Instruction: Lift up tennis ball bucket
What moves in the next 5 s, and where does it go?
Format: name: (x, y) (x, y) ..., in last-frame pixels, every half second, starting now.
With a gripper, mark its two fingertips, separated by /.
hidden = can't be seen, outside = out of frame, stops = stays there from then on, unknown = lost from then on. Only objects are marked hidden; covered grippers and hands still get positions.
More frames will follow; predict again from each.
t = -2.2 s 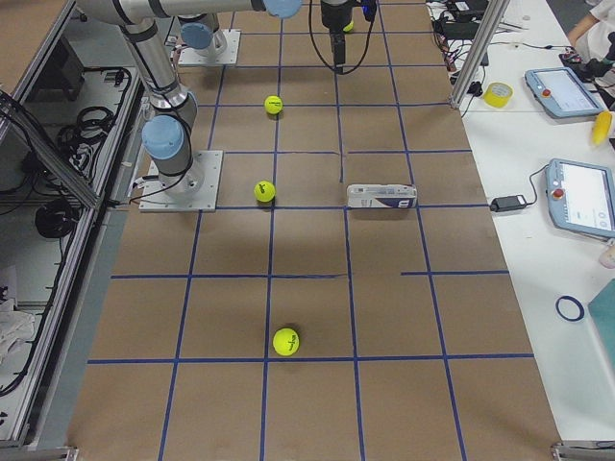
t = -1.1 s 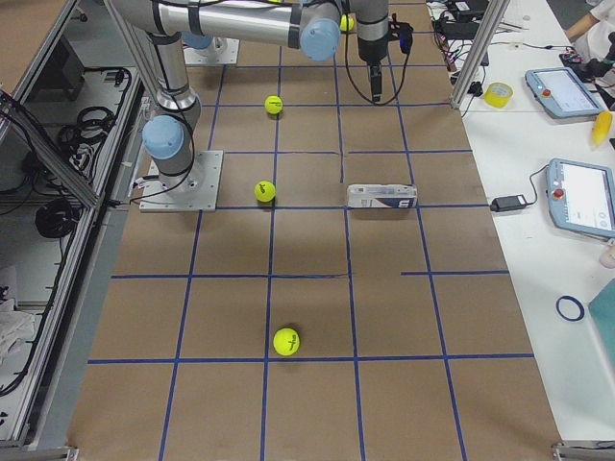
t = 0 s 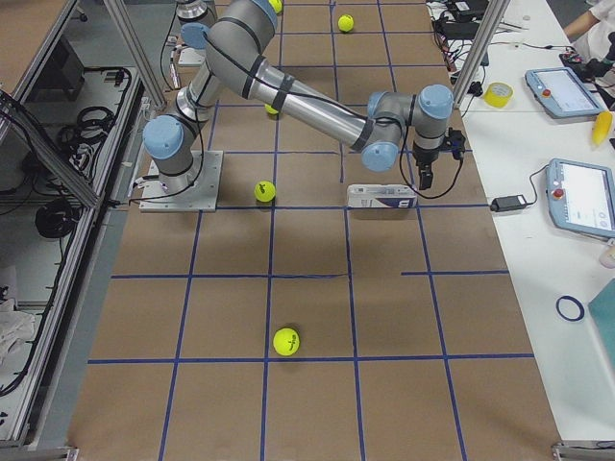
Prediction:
white tennis ball can: (381, 196) (381, 196) (381, 196) (380, 186) (372, 148) (366, 125) (360, 102) (351, 89) stops
robot's right gripper: (420, 167)/(422, 189) (413, 183)/(415, 205) (409, 189)/(411, 210) (410, 184)/(414, 203) (391, 128)/(402, 144) (364, 89)/(380, 96) (353, 78)/(372, 78) (338, 66)/(356, 64) (334, 67)/(352, 64) (334, 66)/(355, 64) (338, 57)/(359, 59)

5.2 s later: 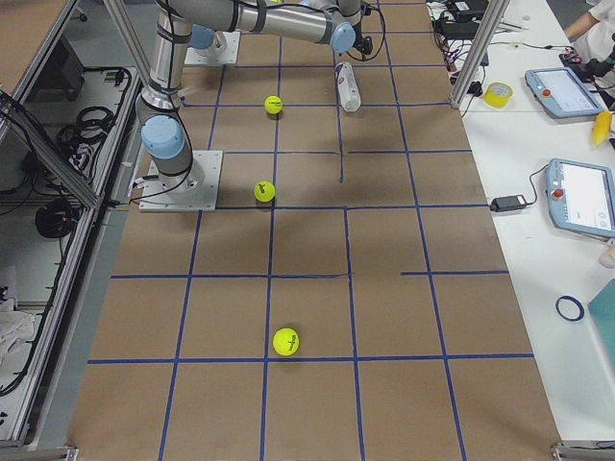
white tennis ball can: (348, 86) (348, 86) (348, 86) (348, 86) (348, 86) (348, 86) (348, 86) (356, 68) (365, 59) (373, 52) (377, 49)
robot's left gripper: outside (344, 8)/(347, 16) (355, 38)/(359, 43) (354, 59)/(358, 61) (349, 69)/(354, 70) (344, 73)/(349, 74) (345, 74)/(349, 74) (364, 53)/(365, 53) (378, 29)/(378, 29) (384, 27)/(384, 27) (380, 43)/(380, 43)
robot's right gripper: (343, 55)/(364, 61) (353, 50)/(371, 62) (357, 60)/(368, 76) (356, 62)/(365, 78) (355, 61)/(364, 77) (355, 61)/(362, 76) (355, 62)/(362, 78) (358, 55)/(365, 70) (359, 41)/(366, 58) stops

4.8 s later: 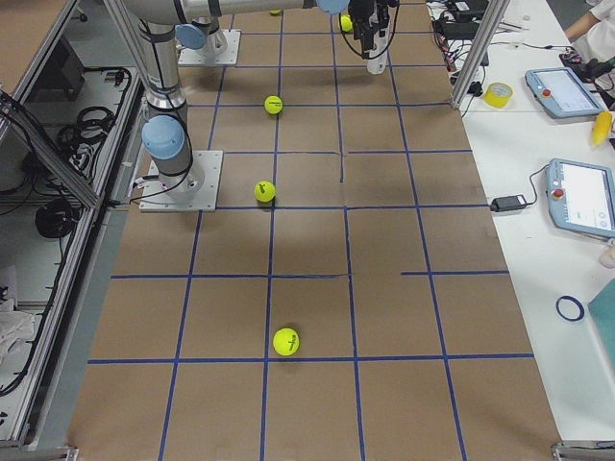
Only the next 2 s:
robot's left gripper: (383, 37)/(383, 37) (377, 47)/(377, 47) (373, 46)/(374, 51) (369, 20)/(373, 31) outside/(365, 1)

